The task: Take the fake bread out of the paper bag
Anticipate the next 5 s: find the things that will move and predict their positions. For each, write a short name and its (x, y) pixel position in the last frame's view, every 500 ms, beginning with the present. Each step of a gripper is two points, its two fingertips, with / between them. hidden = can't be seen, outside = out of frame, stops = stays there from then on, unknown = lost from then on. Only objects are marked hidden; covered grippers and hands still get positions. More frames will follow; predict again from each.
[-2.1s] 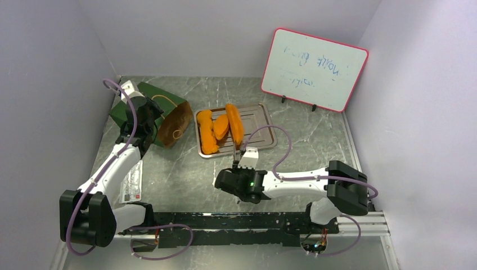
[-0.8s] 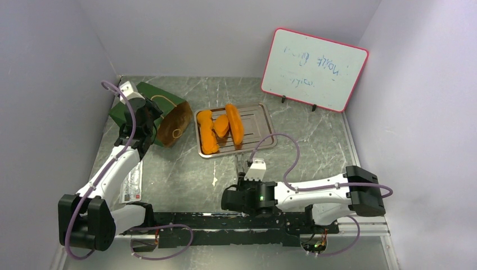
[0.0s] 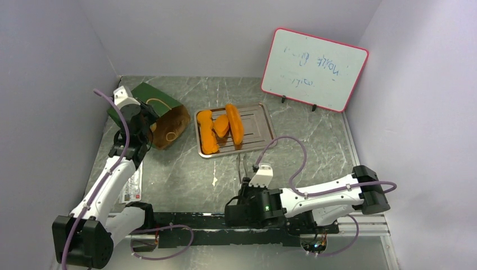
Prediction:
metal tongs with white handles: (243, 183) (230, 175) (205, 172) (194, 172) (184, 160) (181, 154) (189, 157) (193, 157) (186, 151) (180, 146) (178, 149)
robot's left gripper: (150, 106)/(151, 105) (148, 110)/(149, 109) (148, 113)/(149, 112) (147, 110)/(148, 109) (146, 110)/(148, 109) (148, 113)/(149, 112) (149, 113)/(150, 113) (149, 113)/(150, 113) stops
robot's right gripper: (241, 192)/(248, 192) (233, 185)/(240, 185) (208, 183)/(215, 181) (191, 175)/(198, 172) (180, 164)/(187, 160) (172, 156)/(178, 152) (193, 165)/(200, 162) (193, 163)/(200, 159) (180, 159)/(188, 153) (178, 150)/(186, 144) (174, 149)/(182, 143)

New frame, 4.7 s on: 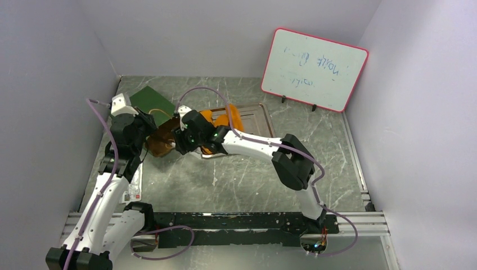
metal tongs with white handles: (177, 145) (178, 151) (179, 157) (180, 157) (183, 156) (183, 155) (176, 147) stops
robot's right gripper: (176, 149)/(185, 143) (173, 149)/(182, 143) (182, 167)/(193, 157) (181, 166)/(190, 158) (185, 163)/(190, 158) (184, 161)/(189, 156) (177, 150)/(183, 145) (180, 151)/(186, 146) (179, 150)/(185, 144) (176, 149)/(182, 143) (177, 148)/(179, 146)

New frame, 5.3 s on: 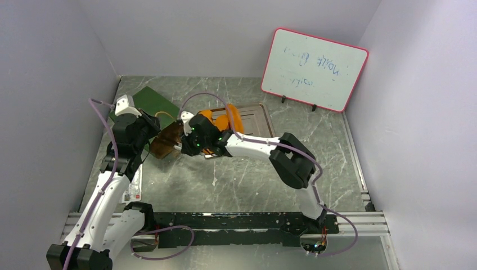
metal tongs with white handles: (179, 148) (205, 147) (230, 147) (249, 142) (254, 134) (253, 134) (250, 135) (233, 139) (213, 146) (194, 153) (181, 154)
round bread roll: hidden hidden (228, 107) (239, 106) (250, 107) (250, 111) (251, 113) stops
robot's right gripper: (183, 150)/(185, 148) (197, 158)/(200, 155) (229, 160)/(233, 158) (256, 141)/(261, 142) (255, 137)/(258, 139) (250, 138)/(256, 141) (253, 136)/(260, 141) (257, 137)/(264, 141) (214, 150)/(223, 149) (195, 157)/(202, 155) (182, 161)/(189, 160)

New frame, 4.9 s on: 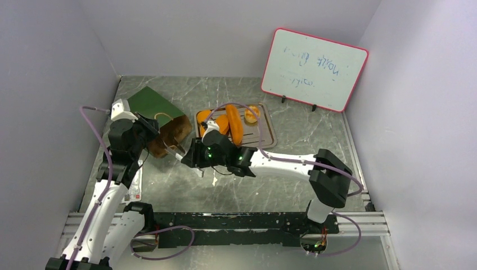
metal tongs with white handles: (182, 155) (172, 148) (171, 145) (167, 143) (163, 140) (163, 139) (166, 139) (168, 140) (174, 141) (180, 143) (184, 145)
robot's left gripper: (156, 121)/(157, 120) (157, 121)/(158, 121) (157, 123)/(159, 122) (158, 123)/(159, 123) (158, 124)/(160, 123) (160, 124)/(161, 124) (160, 124)/(161, 124) (157, 125)/(162, 124) (162, 132)/(172, 130) (171, 141)/(180, 141) (187, 151)/(197, 152)
robot's right gripper: (182, 161)/(189, 160) (173, 151)/(180, 152) (174, 148)/(180, 151) (170, 145)/(175, 150) (166, 143)/(170, 149) (163, 144)/(167, 150) (166, 147)/(166, 148) (173, 147)/(174, 148) (177, 147)/(179, 148) (183, 151)/(185, 152) (187, 149)/(188, 151)

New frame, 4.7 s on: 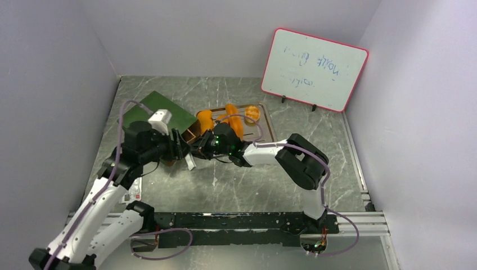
metal tongs with white handles: (183, 145) (185, 145) (186, 145) (186, 145) (186, 145) (186, 145) (186, 145) (186, 145) (189, 147) (196, 151) (209, 154)
robot's left gripper: (182, 146)/(191, 148) (184, 149)/(196, 150) (186, 148)/(199, 149) (181, 144)/(195, 145) (176, 146)/(190, 147) (174, 143)/(183, 143) (176, 137)/(184, 137) (178, 134)/(179, 134) (171, 131)/(172, 130) (166, 124)/(168, 124) (162, 119)/(163, 118)
robot's right gripper: (185, 150)/(186, 152) (187, 149)/(188, 151) (187, 150)/(188, 151) (187, 150)/(189, 151) (187, 150)/(189, 151) (187, 150)/(189, 151) (187, 150)/(189, 151) (188, 150)/(189, 152) (189, 150)/(191, 151) (198, 159)/(199, 160) (211, 166)/(212, 167)

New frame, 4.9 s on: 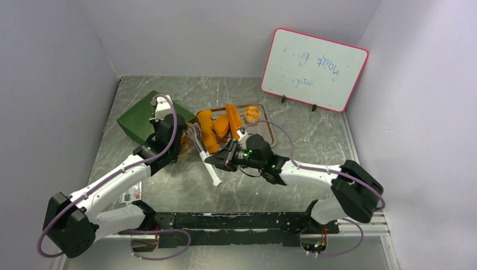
metal tongs with white handles: (204, 154) (221, 154) (238, 154) (255, 147) (259, 156) (259, 158) (257, 156) (259, 157) (260, 159) (262, 162) (266, 162)
yellow bread slice: (184, 137) (204, 129) (224, 122) (249, 114) (257, 125) (259, 133) (255, 131) (253, 132) stops
robot's left gripper: (163, 120)/(164, 119) (158, 114)/(159, 113) (157, 112)/(158, 112) stops
robot's right gripper: (206, 162)/(207, 163) (224, 167)/(225, 168) (239, 161)/(240, 162) (254, 155)/(255, 156) (258, 161)/(259, 162) (258, 164)/(259, 165) (255, 160)/(256, 162) (256, 161)/(258, 166) (258, 164)/(260, 169) (263, 166)/(265, 171) (266, 165)/(268, 171)

